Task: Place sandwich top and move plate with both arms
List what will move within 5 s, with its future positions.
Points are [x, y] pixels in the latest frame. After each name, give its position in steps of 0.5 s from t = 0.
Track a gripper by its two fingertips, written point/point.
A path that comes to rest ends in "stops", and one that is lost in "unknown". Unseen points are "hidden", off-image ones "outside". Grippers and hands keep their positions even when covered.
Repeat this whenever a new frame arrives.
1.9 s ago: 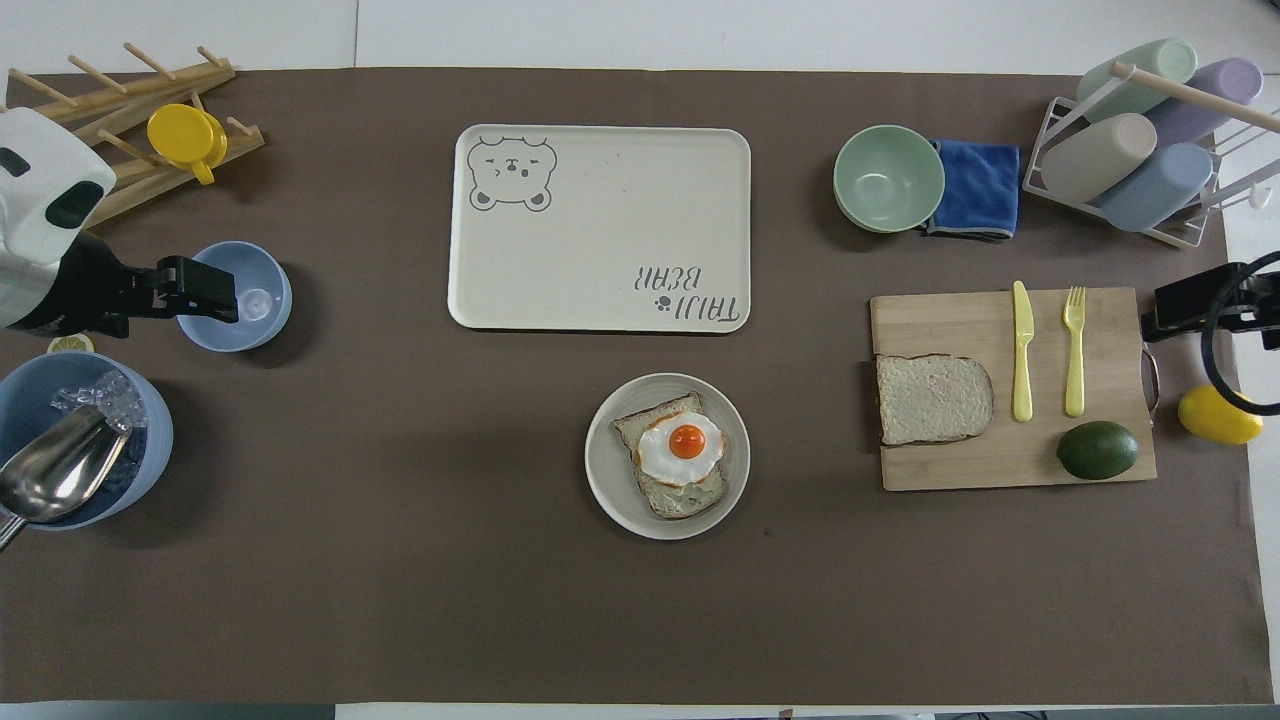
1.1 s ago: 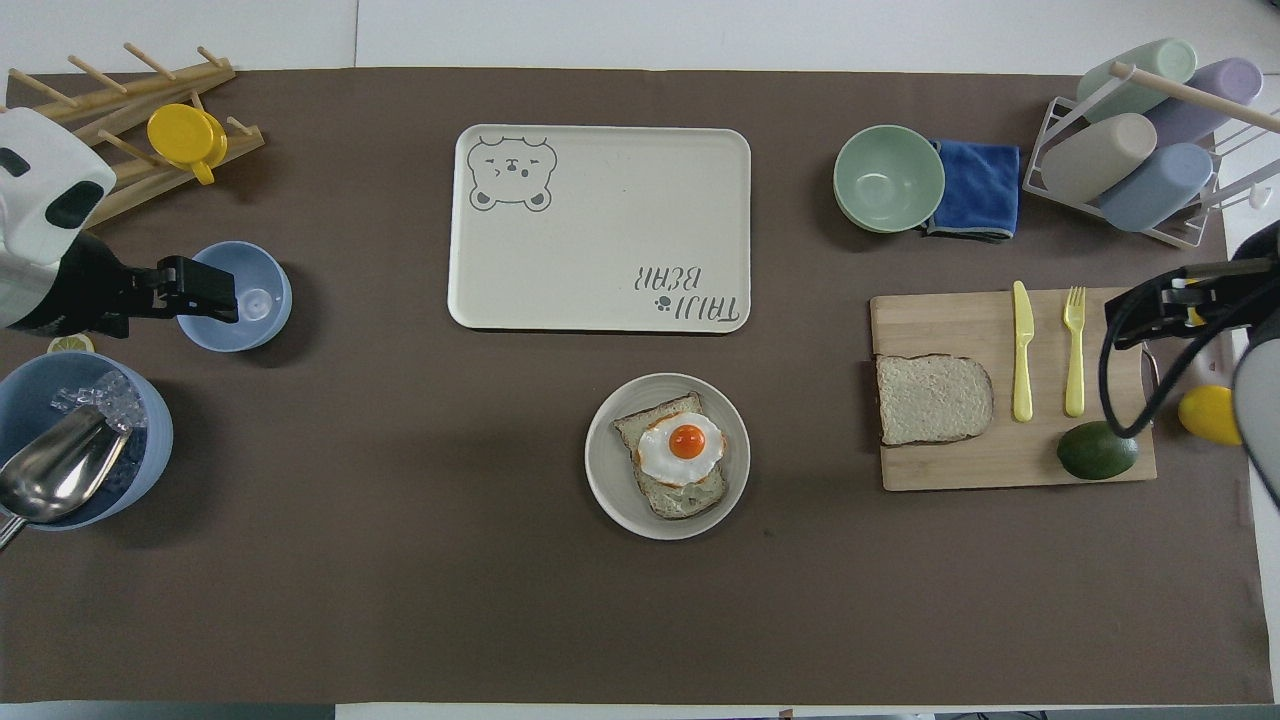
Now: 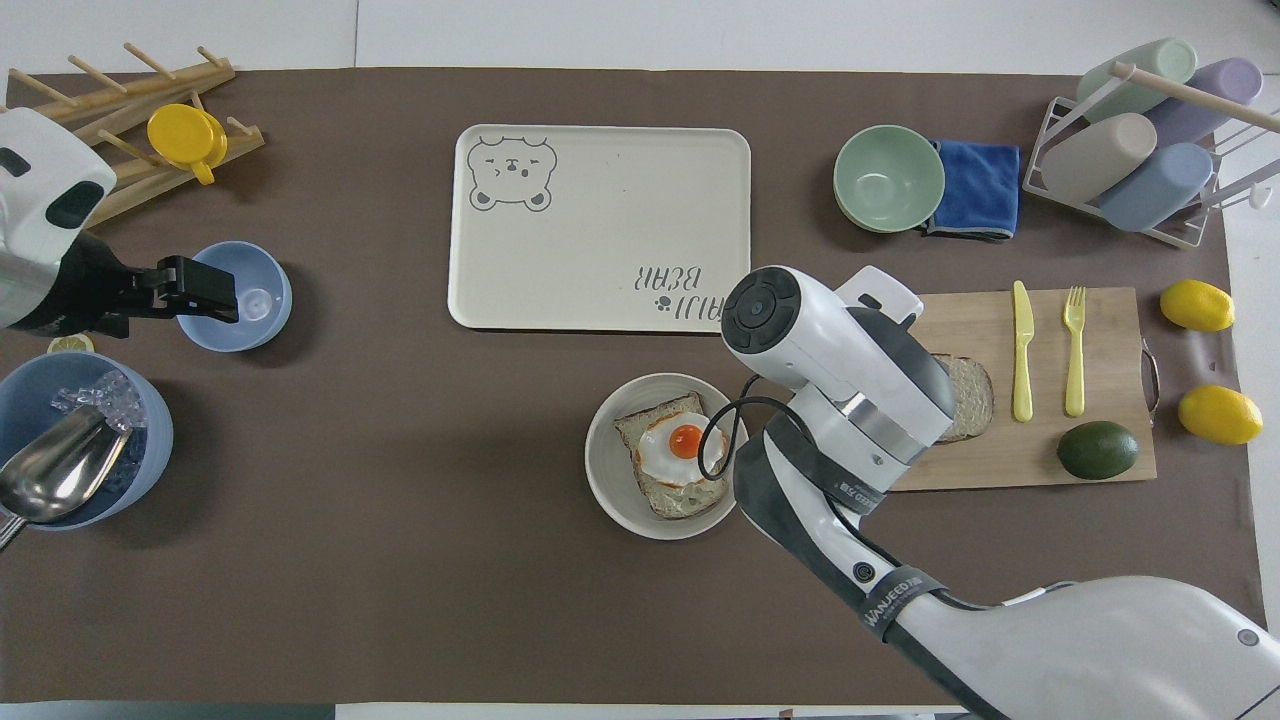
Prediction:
plain bread slice: [934, 398] [934, 398] [935, 398] [938, 395] [925, 389] [878, 372] [795, 378] [709, 410] [679, 427] [673, 438] [666, 436]
robot's left gripper: [225, 307]/[121, 322] [225, 307]/[121, 322] [225, 306]/[121, 322] [221, 304]/[117, 320] [213, 303]/[109, 320] [211, 303]/[107, 320] [180, 300]/[76, 322] [154, 293]/[52, 319] stops
robot's right gripper: [924, 388]/[847, 394] [918, 404]/[846, 412] [923, 409]/[864, 416] [907, 411]/[880, 414] [907, 399]/[898, 399] [886, 382]/[879, 383] [794, 393]/[787, 395] [694, 428]/[687, 429] [670, 447]/[664, 448] [652, 460]/[645, 461] [641, 458]/[598, 461]

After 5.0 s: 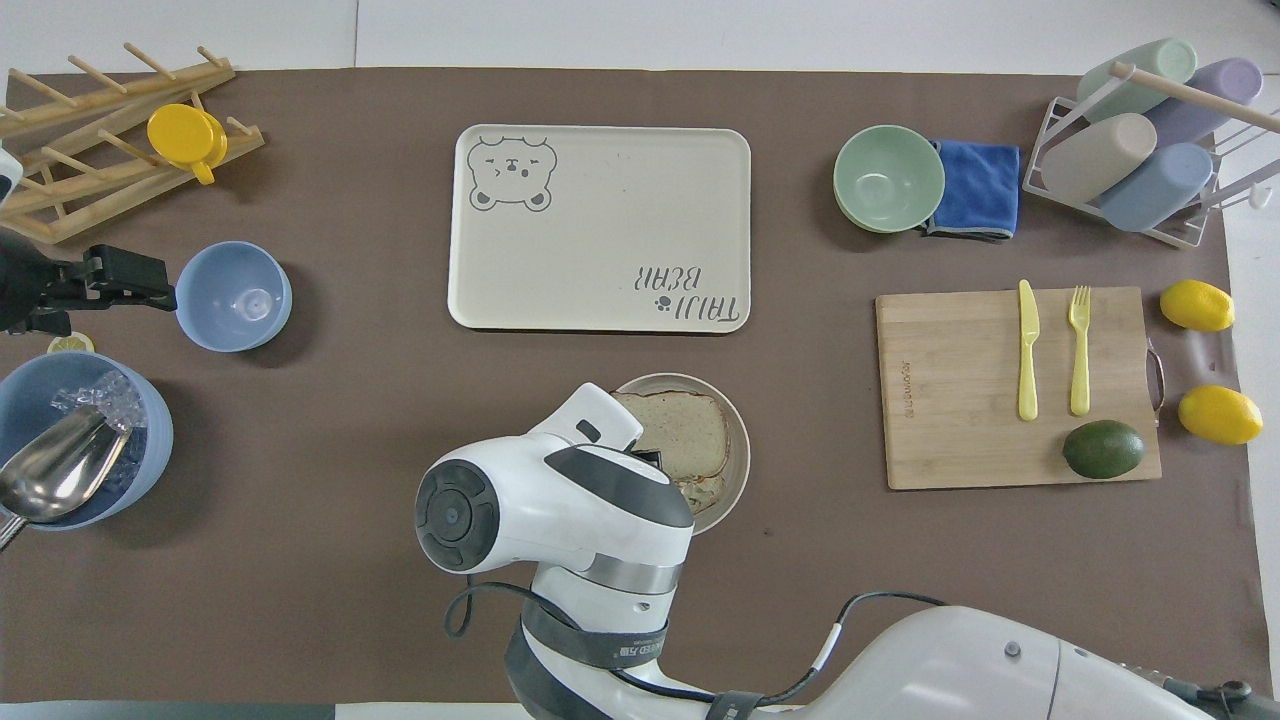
robot's left gripper: [161, 295]/[60, 321] [161, 295]/[61, 321] [223, 315]/[130, 337] [308, 335]/[225, 355] [402, 356]/[326, 371] [502, 369]/[429, 380] [570, 426]/[499, 427] [589, 441]/[523, 443] [597, 442]/[544, 446] [603, 446]/[563, 450] [602, 447]/[579, 449]
robot's right gripper: [642, 458]/[600, 461] [653, 420]/[595, 418] [843, 339]/[765, 333] [1123, 351]/[1023, 348] [1249, 352]/[1133, 346] [1261, 354]/[1148, 352] [1262, 353]/[1150, 350] outside/[1200, 338] stops

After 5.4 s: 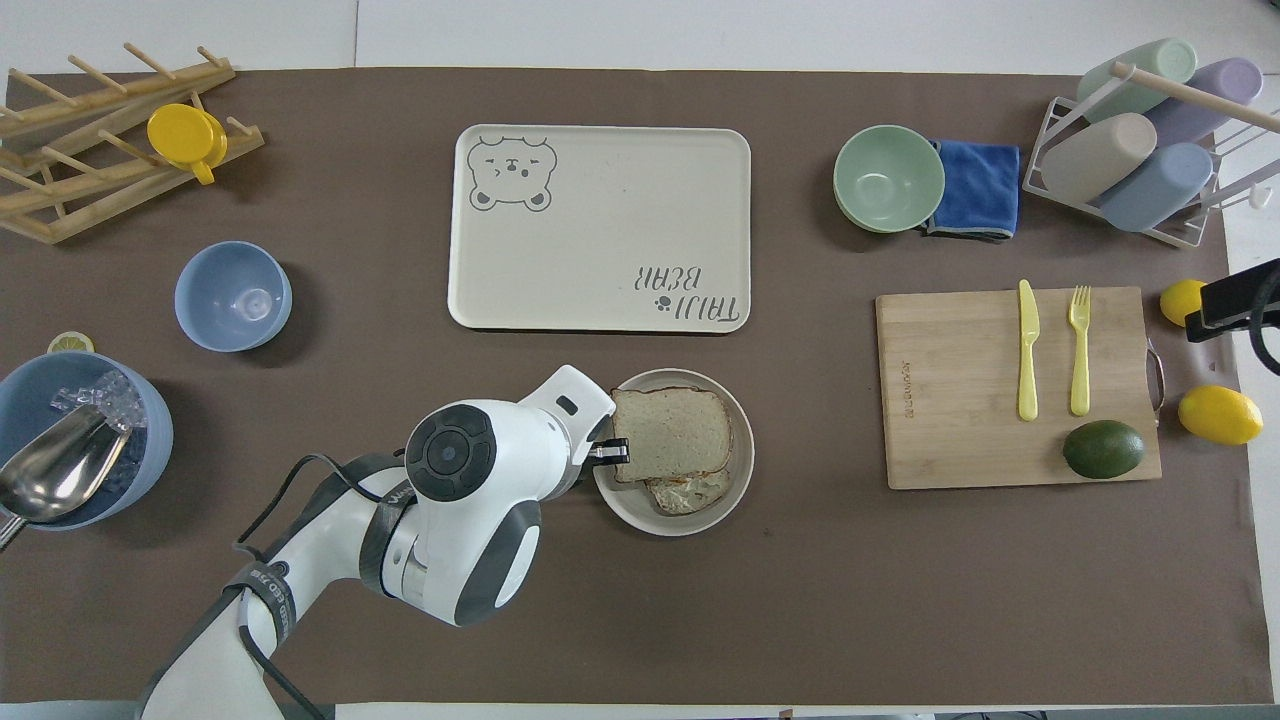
plain bread slice: [670, 434] [655, 419] [619, 340] [586, 234] [584, 207] stops
round white plate: [672, 452] [657, 439] [622, 366] [595, 260] [596, 231] stops
bread slice with fried egg: [678, 452] [663, 439] [630, 366] [602, 260] [602, 231] stops
robot's left gripper: [598, 449]/[595, 450] [583, 439]/[579, 440] [543, 378]/[540, 379] [515, 278]/[512, 280] [520, 249]/[518, 250] [526, 239]/[507, 249] [492, 204]/[430, 236] [336, 192]/[258, 225] [210, 264]/[111, 289] [214, 362]/[111, 377] [229, 358]/[125, 370]

